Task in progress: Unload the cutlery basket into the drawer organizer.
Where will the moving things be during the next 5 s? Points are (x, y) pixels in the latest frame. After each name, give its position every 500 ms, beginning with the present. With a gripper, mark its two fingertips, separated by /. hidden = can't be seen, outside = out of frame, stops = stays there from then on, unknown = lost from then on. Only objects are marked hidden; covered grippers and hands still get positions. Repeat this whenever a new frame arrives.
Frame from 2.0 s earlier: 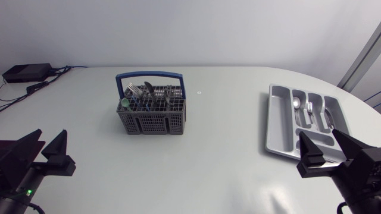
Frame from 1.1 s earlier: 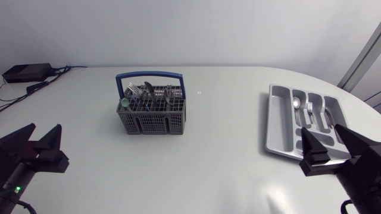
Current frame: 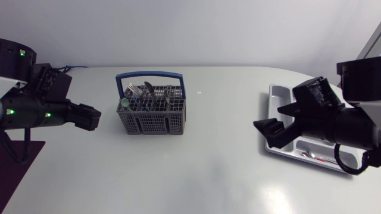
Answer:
gray cutlery basket with blue handle: (152, 108) (152, 108) (152, 108) (152, 108) (155, 108) (160, 111) (165, 115) (170, 119) (171, 121) stops
light green spoon: (129, 108) (129, 108) (129, 108) (129, 108) (132, 109) (136, 113) (141, 118) (145, 124) stops
blue chopstick: (137, 104) (137, 104) (137, 104) (137, 104) (140, 105) (146, 109) (151, 114) (157, 119) stops
blue chopstick: (148, 110) (148, 110) (148, 110) (148, 110) (153, 110) (158, 115) (164, 121) (170, 127) stops
robot's left gripper: (81, 112)/(108, 121) (93, 108)/(117, 117) (96, 109)/(115, 114) (111, 108)/(123, 110) (116, 110)/(128, 113) (120, 113)/(131, 117) (124, 119)/(136, 124) (127, 121)/(138, 127) (128, 119)/(139, 126) (115, 113)/(127, 123) (119, 119)/(135, 136)
robot's right gripper: (252, 125)/(278, 111) (227, 122)/(247, 105) (197, 111)/(214, 97) (178, 99)/(193, 87) (180, 91)/(187, 85) (185, 93)/(189, 90) (192, 99)/(196, 95) (198, 104)/(202, 101) (200, 120)/(217, 103) (219, 127)/(238, 110) (217, 131)/(237, 112)

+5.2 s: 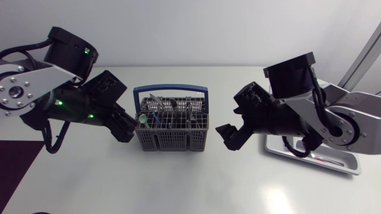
light green spoon: (146, 124) (146, 124) hidden hidden hidden hidden (141, 118) (136, 117) (134, 98) (161, 95) (204, 111)
robot's left gripper: (124, 116)/(141, 134) (132, 116)/(147, 130) (138, 113)/(149, 123) (138, 117)/(149, 127) (143, 120)/(148, 125) (140, 113)/(144, 117) (136, 113)/(140, 117) (130, 113)/(135, 117) (115, 101)/(120, 107) (155, 86)/(161, 89) (188, 105)/(193, 107)
robot's right gripper: (215, 132)/(235, 113) (215, 132)/(234, 113) (215, 134)/(235, 115) (215, 135)/(235, 116) (216, 138)/(235, 118) (216, 138)/(235, 119) (211, 142)/(230, 120) (206, 146)/(225, 122) (209, 143)/(229, 117) (211, 127)/(237, 94) (202, 129)/(218, 104)

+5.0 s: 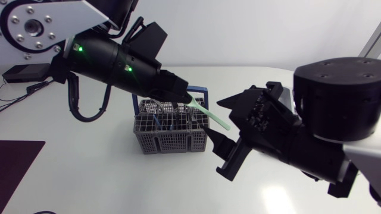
light green spoon: (204, 111) (210, 115) (208, 119) (215, 124) (263, 135) (301, 143) (318, 149) (320, 152) (319, 152) (320, 152) hidden
robot's left gripper: (188, 105)/(193, 107) (195, 110)/(200, 111) (194, 112)/(199, 114) (183, 99)/(200, 104) (144, 69)/(165, 73) (144, 91)/(163, 101) (143, 99)/(159, 117) (144, 118)/(155, 143) (140, 118)/(152, 144) (144, 117)/(157, 140) (152, 121)/(163, 138)
robot's right gripper: (202, 129)/(218, 104) (201, 127)/(208, 114) (203, 123)/(206, 117) (206, 127)/(207, 124) (256, 134)/(257, 132) (294, 150)/(295, 148) (312, 155)/(312, 154) (314, 157)/(315, 150) (308, 152)/(312, 130) (273, 158)/(280, 131) (256, 168)/(264, 140)

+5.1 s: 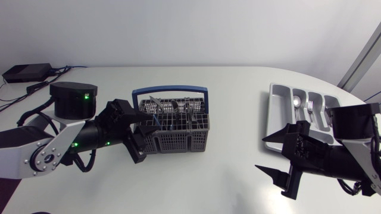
blue chopstick: (158, 122) (158, 122) (158, 122) (152, 114) (143, 108) (158, 98) (189, 98) (201, 99) (202, 97) (211, 102) (257, 100)
robot's left gripper: (152, 122)/(162, 137) (156, 122)/(162, 131) (159, 121)/(162, 126) (151, 112)/(154, 117) (132, 99)/(136, 105) (143, 83)/(148, 87) (184, 85)/(189, 87) (193, 85)/(198, 87) (193, 83)/(199, 84) (174, 63)/(191, 66) (138, 63)/(155, 73)
robot's right gripper: (255, 168)/(262, 141) (251, 169)/(259, 141) (249, 170)/(256, 142) (243, 173)/(250, 144) (237, 163)/(246, 133) (226, 144)/(241, 112) (211, 128)/(225, 105) (201, 116)/(209, 104) (200, 111)/(201, 109) (210, 114)/(211, 114) (267, 97)/(267, 97)

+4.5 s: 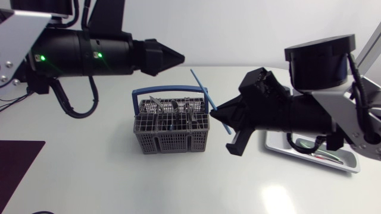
blue chopstick: (211, 102) (257, 100) (285, 103) (282, 113) (274, 118) (272, 119) (272, 119) (272, 119) (272, 119) hidden (272, 119)
blue chopstick: (171, 128) (171, 128) (171, 128) (171, 128) (171, 128) (171, 128) (171, 128) (171, 128) (169, 124) (165, 110) (170, 99)
robot's left gripper: (174, 63)/(191, 66) (138, 63)/(155, 73) (141, 99)/(151, 120) (142, 111)/(151, 134) (148, 114)/(155, 140) (161, 124)/(163, 152) (167, 127)/(168, 153) (173, 125)/(174, 142) (174, 123)/(174, 129) (166, 112)/(166, 117) (162, 82)/(164, 87)
robot's right gripper: (210, 114)/(211, 114) (267, 97)/(267, 97) (282, 110)/(283, 110) (277, 120)/(277, 121) (269, 118)/(280, 121) (245, 102)/(264, 98) (226, 129)/(242, 114) (220, 146)/(234, 127) (220, 147)/(234, 127) (217, 148)/(231, 124) (219, 144)/(236, 116)

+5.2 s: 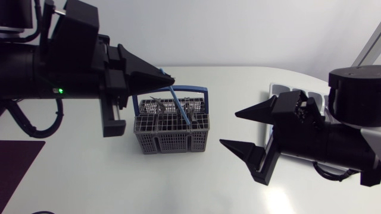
blue chopstick: (175, 96) (190, 106) (205, 116) (211, 120) (241, 109) (289, 89) (285, 99) (281, 109) (276, 119) stops
robot's left gripper: (172, 86)/(174, 91) (198, 104)/(200, 108) (204, 102)/(207, 105) (203, 101)/(205, 104) (171, 56)/(188, 65) (154, 45)/(173, 54) (147, 51)/(166, 62) (142, 59)/(161, 76) (150, 82)/(168, 110) (177, 95)/(198, 124) (169, 74)/(189, 103)
robot's right gripper: (218, 143)/(235, 115) (207, 141)/(223, 115) (203, 132)/(212, 118) (207, 127)/(208, 126) (238, 117)/(238, 116) (285, 94)/(286, 94) (291, 106)/(292, 106) (278, 118)/(279, 118) (270, 113)/(284, 118) (273, 103)/(294, 106) (265, 107)/(288, 104)

